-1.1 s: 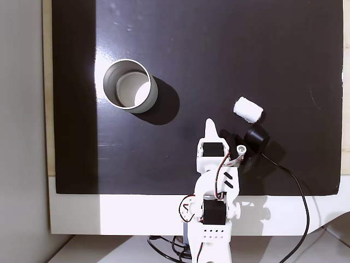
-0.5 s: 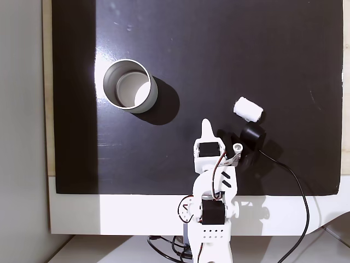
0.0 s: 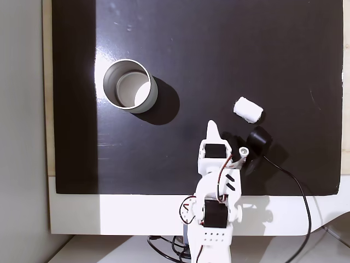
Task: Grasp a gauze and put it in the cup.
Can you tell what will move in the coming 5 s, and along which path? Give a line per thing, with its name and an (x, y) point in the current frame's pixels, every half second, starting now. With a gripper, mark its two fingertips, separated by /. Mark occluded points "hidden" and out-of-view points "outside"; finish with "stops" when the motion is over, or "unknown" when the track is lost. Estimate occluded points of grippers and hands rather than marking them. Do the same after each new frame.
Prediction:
white gauze roll: (248, 110) (248, 110) (248, 110) (248, 110) (248, 110) (248, 110) (248, 110) (245, 116) (242, 122) (237, 124) (201, 104)
gripper: (215, 122)/(215, 122) (240, 133)/(240, 132) (240, 133)/(240, 131) (242, 132)/(243, 130) (247, 125)/(257, 96) (251, 119)/(260, 91) (247, 118)/(255, 93) (243, 123)/(244, 119) (244, 124)/(245, 120) (239, 126)/(241, 121) (211, 105)/(212, 100)

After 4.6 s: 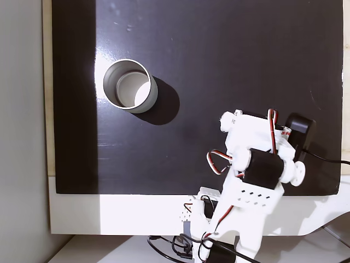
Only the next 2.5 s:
white gauze roll: (236, 124) (192, 99) hidden hidden hidden hidden
gripper: (237, 125)/(239, 120) (201, 100)/(201, 95) (153, 81)/(152, 76) (123, 81)/(121, 77) (111, 89)/(109, 85) (111, 89)/(92, 60)

